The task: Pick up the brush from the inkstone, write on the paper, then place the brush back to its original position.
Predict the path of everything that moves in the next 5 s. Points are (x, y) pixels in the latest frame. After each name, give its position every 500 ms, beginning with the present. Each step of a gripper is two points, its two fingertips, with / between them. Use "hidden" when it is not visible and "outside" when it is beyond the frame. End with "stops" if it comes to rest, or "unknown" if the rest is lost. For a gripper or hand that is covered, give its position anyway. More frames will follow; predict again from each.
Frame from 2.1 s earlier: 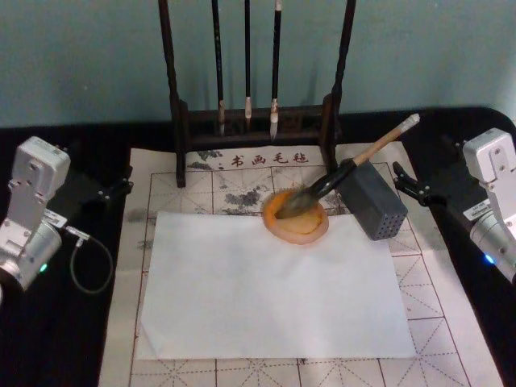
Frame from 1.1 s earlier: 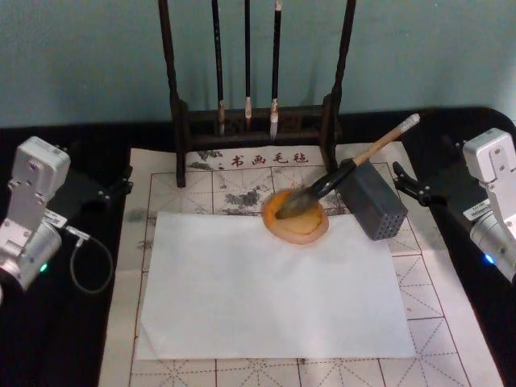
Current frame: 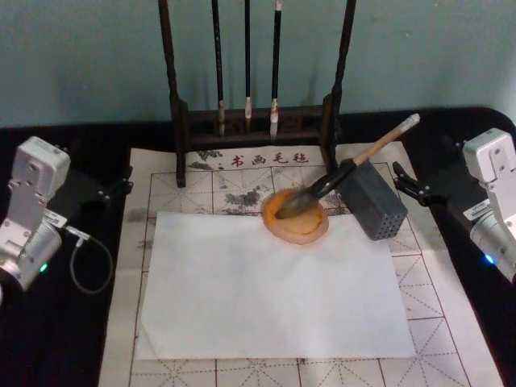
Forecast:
robot's right gripper: (397, 164)/(444, 138) (397, 164)/(444, 138) (390, 162)/(436, 144) (389, 145)/(425, 150) (379, 128)/(407, 144) (373, 124)/(399, 146) (367, 124)/(393, 145) (365, 121)/(391, 142) (366, 121)/(391, 141) (371, 125)/(385, 137) (376, 129)/(382, 134)

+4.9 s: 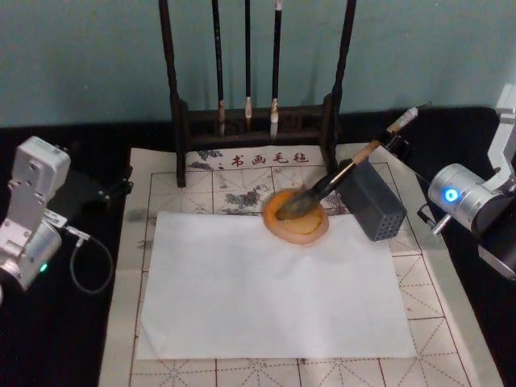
large calligraphy brush with wooden handle: (343, 168) (343, 168) (343, 156) (337, 145) (327, 139) (316, 137) (310, 142) (289, 151) (257, 169) (232, 193) (223, 206)
robot's right gripper: (376, 129)/(382, 134) (376, 129)/(382, 134) (370, 110)/(377, 113) (355, 89)/(362, 90) (337, 75)/(346, 72) (317, 71)/(326, 66) (306, 79)/(315, 73) (283, 89)/(291, 82) (243, 113)/(250, 103) (215, 138)/(222, 128) (206, 151)/(213, 141)

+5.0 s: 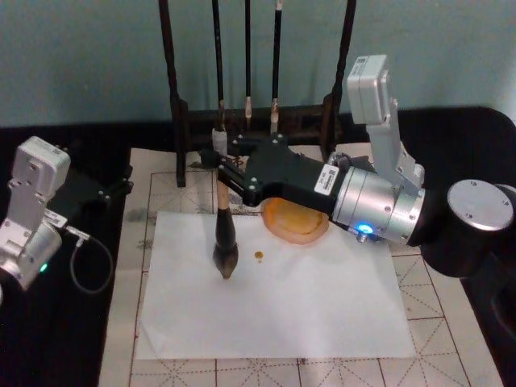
large calligraphy brush with wooden handle: (223, 206) (231, 209) (238, 206) (246, 202) (261, 192) (267, 184) (279, 158) (289, 144) (292, 145) (300, 148) (313, 149)
robot's right gripper: (206, 151)/(213, 141) (217, 156)/(224, 147) (227, 151)/(234, 142) (238, 146)/(245, 137) (255, 136)/(263, 128) (256, 127)/(263, 119) (270, 92)/(278, 85) (284, 79)/(292, 73) (286, 84)/(294, 78) (291, 90)/(300, 85) (312, 90)/(320, 85)

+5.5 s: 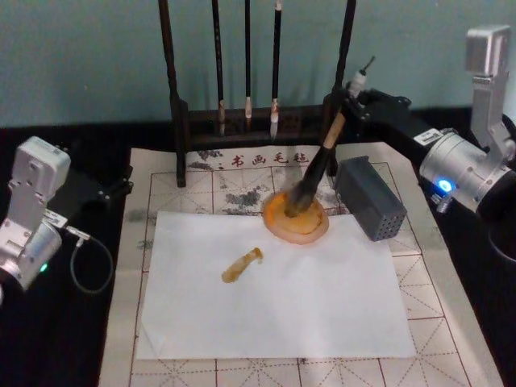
large calligraphy brush with wooden handle: (327, 149) (332, 154) (339, 158) (340, 161) (342, 164) (343, 167) (345, 169) (346, 170) stops
robot's right gripper: (341, 89)/(350, 86) (351, 101)/(360, 99) (365, 105)/(373, 105) (372, 112)/(380, 113) (378, 118)/(386, 119) (381, 124)/(388, 126) (388, 127)/(395, 130) (389, 131)/(396, 134) (389, 131)/(396, 134) (382, 129)/(399, 135) (375, 125)/(407, 137)

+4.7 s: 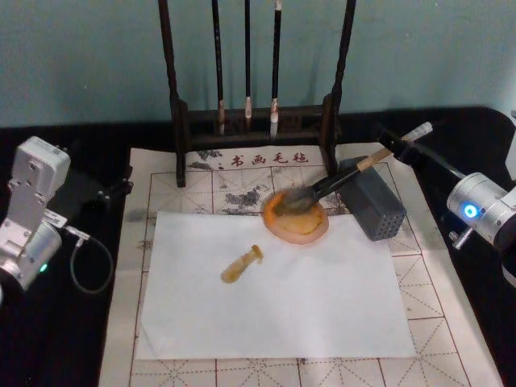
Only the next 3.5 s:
robot's right gripper: (379, 127)/(402, 136) (375, 125)/(407, 137) (376, 133)/(406, 145) (387, 157)/(418, 169) (400, 171)/(440, 173) (401, 188)/(449, 175) stops

